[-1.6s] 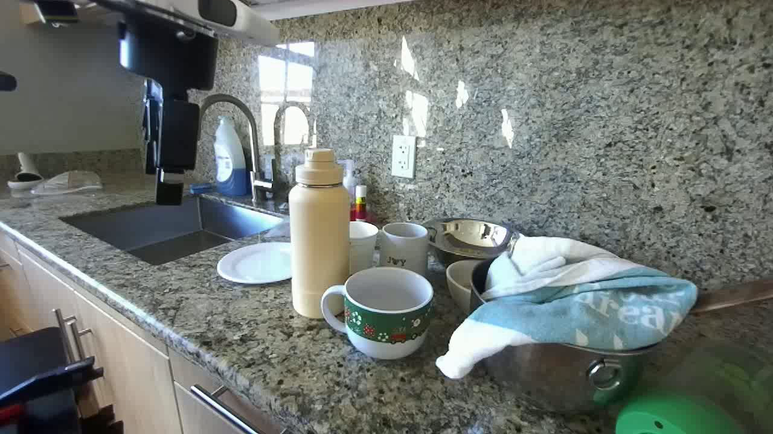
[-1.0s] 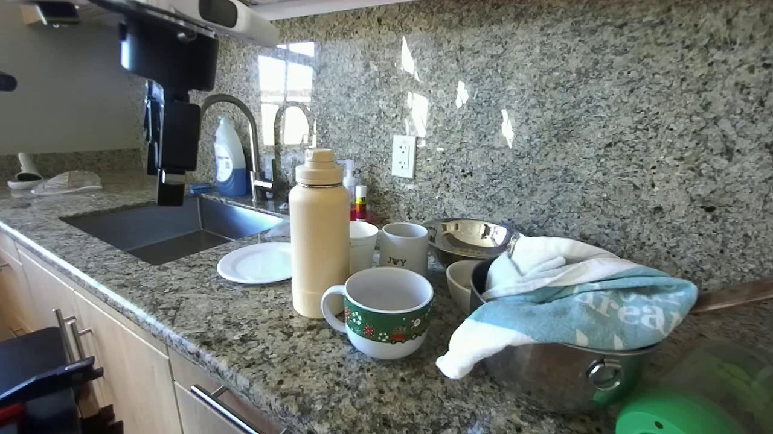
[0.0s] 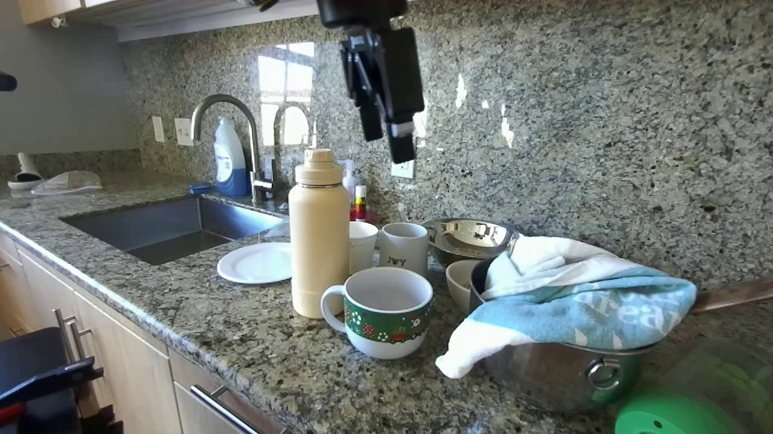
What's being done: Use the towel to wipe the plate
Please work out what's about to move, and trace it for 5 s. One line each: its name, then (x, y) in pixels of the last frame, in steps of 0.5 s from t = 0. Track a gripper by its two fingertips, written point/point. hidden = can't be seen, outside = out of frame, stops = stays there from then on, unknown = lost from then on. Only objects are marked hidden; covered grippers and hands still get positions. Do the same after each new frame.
teal and white towel: (568, 301) (568, 301) (568, 301) (568, 302) (567, 304) (568, 304) (575, 292) (567, 252) (491, 190) (462, 162) (406, 127)
gripper: (401, 160)/(373, 140) (476, 157)/(443, 137) (521, 219)/(484, 188) (549, 272)/(510, 234) (548, 301)/(513, 263) (544, 298)/(530, 282) (560, 274)/(557, 271) (562, 170)/(558, 168) (482, 92)/(479, 91) (467, 78)/(464, 77) (394, 58)/(391, 57)

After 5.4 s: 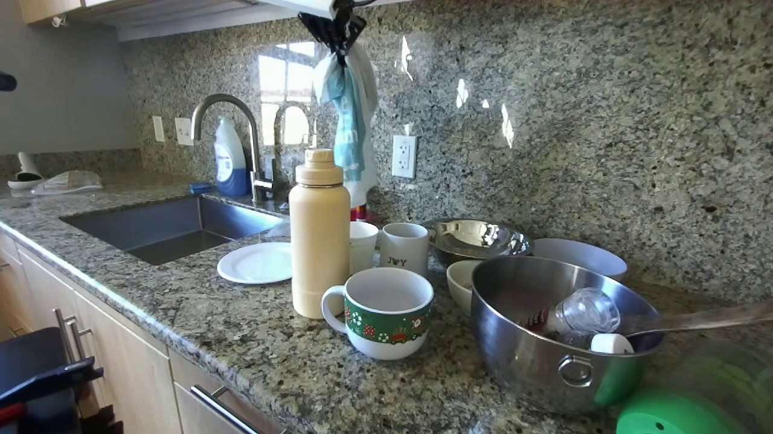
teal and white towel: (348, 123) (314, 164) (301, 185) (290, 206) (282, 223) (285, 230) (288, 238) stops
gripper: (343, 63)/(340, 63) (304, 102)/(301, 100) (279, 154)/(276, 152) (273, 173)/(271, 171) (286, 187)/(283, 186) (291, 191)/(288, 190) (294, 223)/(291, 222) (286, 239)/(283, 237) (299, 226)/(286, 220) (299, 226)/(286, 220) (304, 252)/(273, 237)

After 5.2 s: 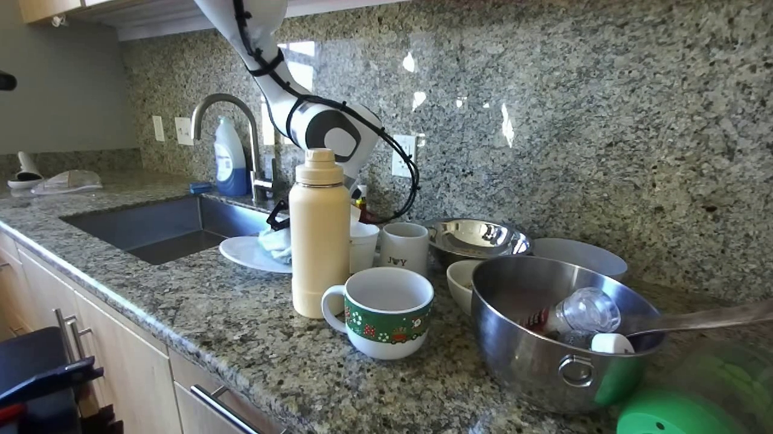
teal and white towel: (290, 242) (285, 243) (272, 240) (261, 239) (253, 244) (274, 245) (277, 244) (264, 246) (278, 249) (297, 244) (294, 245)
white plate: (265, 254) (261, 259) (256, 261) (253, 262) (252, 264) (266, 264) (273, 262) (272, 263) (283, 265) (301, 258) (298, 259)
gripper: (305, 261)/(271, 244) (296, 252)/(281, 246) (272, 241)/(270, 240) (261, 240)/(259, 239) (249, 247)/(247, 246) (273, 252)/(270, 251) (285, 250)/(283, 249) (261, 250)/(259, 249) (277, 258)/(275, 256) (308, 249)/(306, 248) (284, 249)/(281, 248)

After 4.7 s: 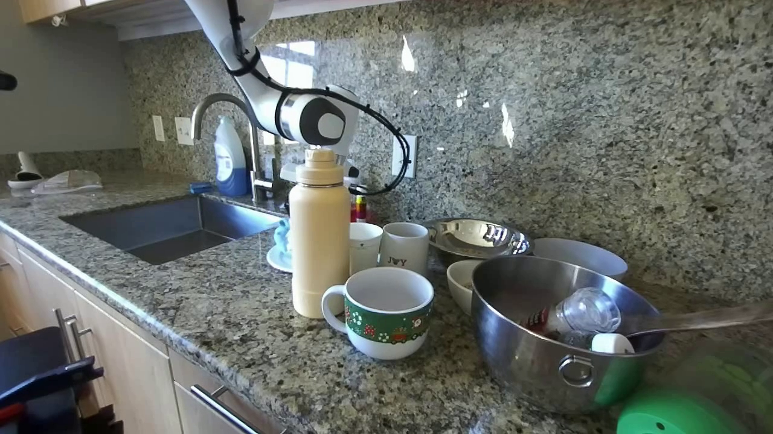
teal and white towel: (303, 242) (290, 246) (301, 245) (311, 241) (315, 234) (318, 225) (320, 219) (363, 193) (436, 159) (508, 139) (501, 157)
gripper: (305, 246)/(303, 245) (280, 253)/(278, 251) (301, 253)/(299, 252) (311, 244)/(309, 243) (320, 223)/(318, 222) (319, 196)/(317, 196) (318, 184)/(316, 184) (353, 166)/(351, 165) (425, 124)/(423, 123) (520, 92)/(516, 92) (536, 113)/(532, 113)

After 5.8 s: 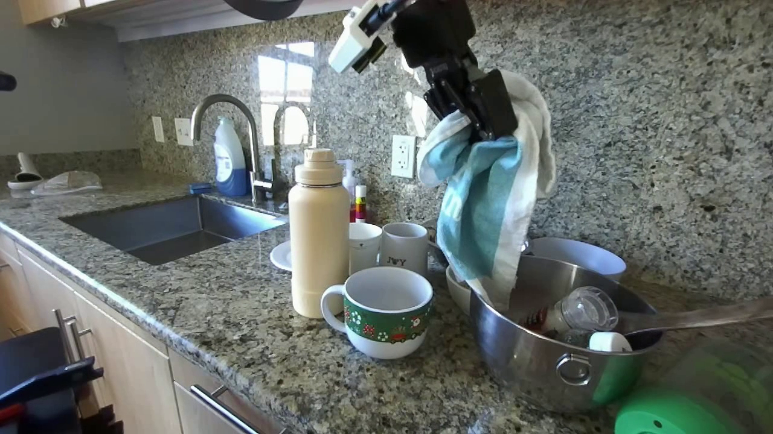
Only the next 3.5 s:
teal and white towel: (489, 187) (497, 198) (481, 215) (483, 234) (485, 254) (487, 270) stops
gripper: (485, 160)/(482, 159) (493, 187)/(491, 186) (481, 207)/(479, 205) (490, 209)/(474, 197) (499, 171)/(468, 159) (421, 106)/(394, 96) (367, 71)/(335, 65) (366, 67)/(331, 61)

